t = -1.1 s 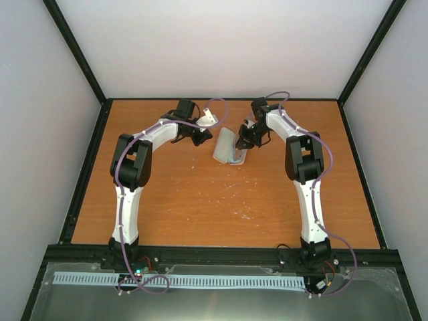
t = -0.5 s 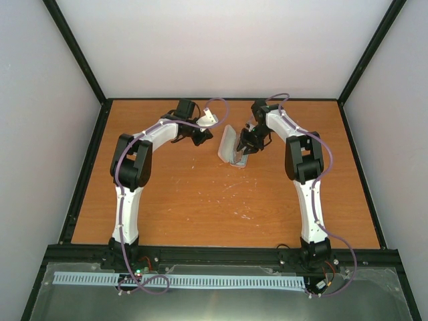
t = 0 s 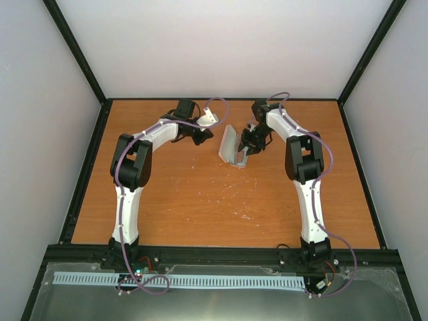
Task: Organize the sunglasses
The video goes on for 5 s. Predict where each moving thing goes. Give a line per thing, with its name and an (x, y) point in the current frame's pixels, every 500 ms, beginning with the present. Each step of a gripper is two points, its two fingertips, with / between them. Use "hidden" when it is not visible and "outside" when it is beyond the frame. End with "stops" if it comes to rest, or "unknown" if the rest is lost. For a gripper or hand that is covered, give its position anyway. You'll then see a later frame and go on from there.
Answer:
robot's left gripper: (211, 135)/(212, 136) (215, 136)/(215, 137) (223, 139)/(223, 140) (223, 139)/(224, 140) (223, 140)/(223, 141) (223, 140)/(223, 141) (223, 140)/(223, 141) (223, 140)/(223, 141) (223, 141)/(224, 142) (229, 141)/(230, 142) (237, 146)/(237, 147)
robot's right gripper: (238, 151)/(246, 155) (240, 150)/(248, 153) (240, 153)/(248, 156) (245, 150)/(253, 153) (247, 152)/(252, 154) (245, 149)/(249, 151) (243, 151)/(246, 153) (255, 154)/(255, 154) (253, 155)/(254, 155) (251, 154)/(252, 154) (249, 153)/(249, 153)

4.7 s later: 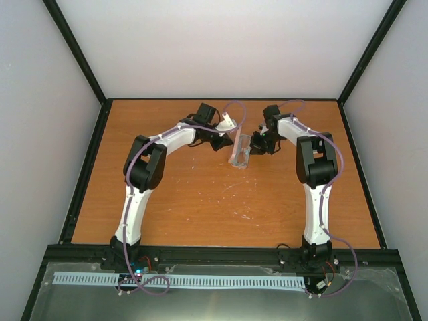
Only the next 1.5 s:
robot's left gripper: (232, 143)/(233, 144) (239, 150)/(239, 150) (204, 108)/(219, 122) (142, 115)/(164, 120)
robot's right gripper: (250, 154)/(251, 154) (248, 153)/(248, 153) (275, 142)/(282, 145) (280, 146)/(287, 149)

